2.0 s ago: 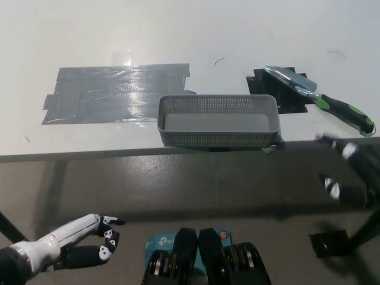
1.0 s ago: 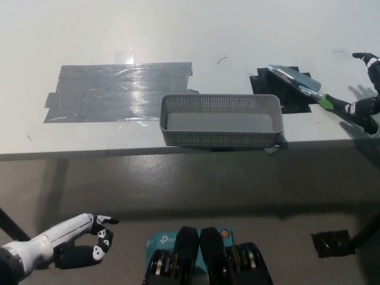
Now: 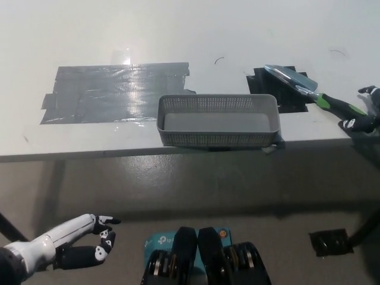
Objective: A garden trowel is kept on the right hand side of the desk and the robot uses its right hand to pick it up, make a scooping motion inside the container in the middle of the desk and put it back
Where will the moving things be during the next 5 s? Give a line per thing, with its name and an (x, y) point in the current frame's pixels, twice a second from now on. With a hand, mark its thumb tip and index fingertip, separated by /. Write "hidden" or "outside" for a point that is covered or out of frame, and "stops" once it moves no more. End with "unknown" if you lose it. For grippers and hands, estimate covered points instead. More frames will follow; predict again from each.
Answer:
garden trowel with green and black handle: (321, 97) (321, 97) (322, 97) (322, 97) (320, 95) (323, 92) (323, 88) (324, 85) (333, 77) (346, 58) (328, 58)
left robot hand: (107, 232)/(121, 221) (112, 229)/(123, 219) (112, 224)/(124, 215) (114, 217)/(127, 210) (113, 212)/(126, 207) (112, 209)/(125, 207) (112, 208)/(125, 208) (112, 210)/(126, 212) (112, 213)/(125, 215) (110, 216)/(122, 217) (109, 222)/(122, 220)
right robot hand: (338, 123)/(358, 91) (330, 118)/(334, 81) (328, 117)/(324, 90) (335, 114)/(328, 95) (334, 111)/(327, 95) (332, 109)/(327, 90) (331, 108)/(328, 86) (331, 107)/(330, 84) (344, 97)/(340, 75) (362, 78)/(356, 56) (344, 76)/(335, 56)

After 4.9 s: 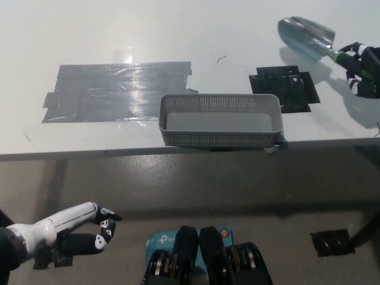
garden trowel with green and black handle: (333, 54) (307, 75) (318, 71) (330, 73) (326, 91) (326, 112) (325, 109) (302, 81) (285, 61) (306, 72) (308, 69)
left robot hand: (109, 220)/(122, 219) (109, 227)/(121, 224) (107, 225)/(119, 221) (104, 221)/(116, 216) (101, 213)/(113, 209) (102, 212)/(115, 209) (105, 213)/(118, 211) (107, 212)/(120, 211) (109, 208)/(121, 206) (108, 202)/(121, 200) (110, 198)/(123, 199)
right robot hand: (349, 72)/(340, 51) (325, 92)/(315, 74) (346, 87)/(337, 67) (362, 87)/(355, 68) (359, 102)/(351, 83) (358, 121)/(350, 103) (360, 110)/(350, 93) (339, 75)/(327, 58) (325, 53)/(308, 37) (341, 59)/(315, 48) (344, 62)/(326, 52)

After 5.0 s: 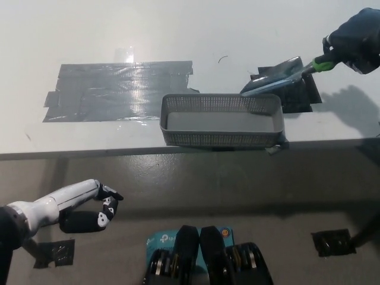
garden trowel with green and black handle: (308, 69) (281, 87) (291, 97) (276, 103) (254, 110) (242, 121) (247, 112) (264, 56) (301, 48) (317, 68) (298, 94)
left robot hand: (110, 198)/(123, 199) (112, 195)/(125, 197) (110, 196)/(123, 197) (111, 193)/(124, 194) (112, 196)/(124, 200) (113, 200)/(125, 203) (113, 203)/(126, 207) (112, 212)/(124, 214) (110, 217)/(123, 218) (108, 218)/(121, 217) (107, 216)/(120, 212)
right robot hand: (344, 62)/(326, 52) (319, 82)/(299, 72) (329, 88)/(310, 78) (310, 97)/(290, 84) (286, 107)/(267, 96) (279, 123)/(264, 112) (286, 121)/(274, 103) (303, 74)/(294, 50) (337, 67)/(331, 43) (350, 88)/(344, 64) (327, 115)/(320, 90)

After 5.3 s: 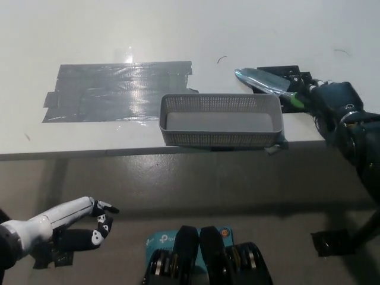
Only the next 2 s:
garden trowel with green and black handle: (290, 97) (302, 105) stops
left robot hand: (106, 216)/(119, 211) (106, 223)/(118, 219) (106, 224)/(118, 220) (104, 227)/(117, 224) (107, 229)/(119, 221)
right robot hand: (316, 118)/(309, 90) (328, 125)/(321, 96) (357, 105)/(354, 53) (363, 139)/(369, 95) (322, 202)/(315, 173)

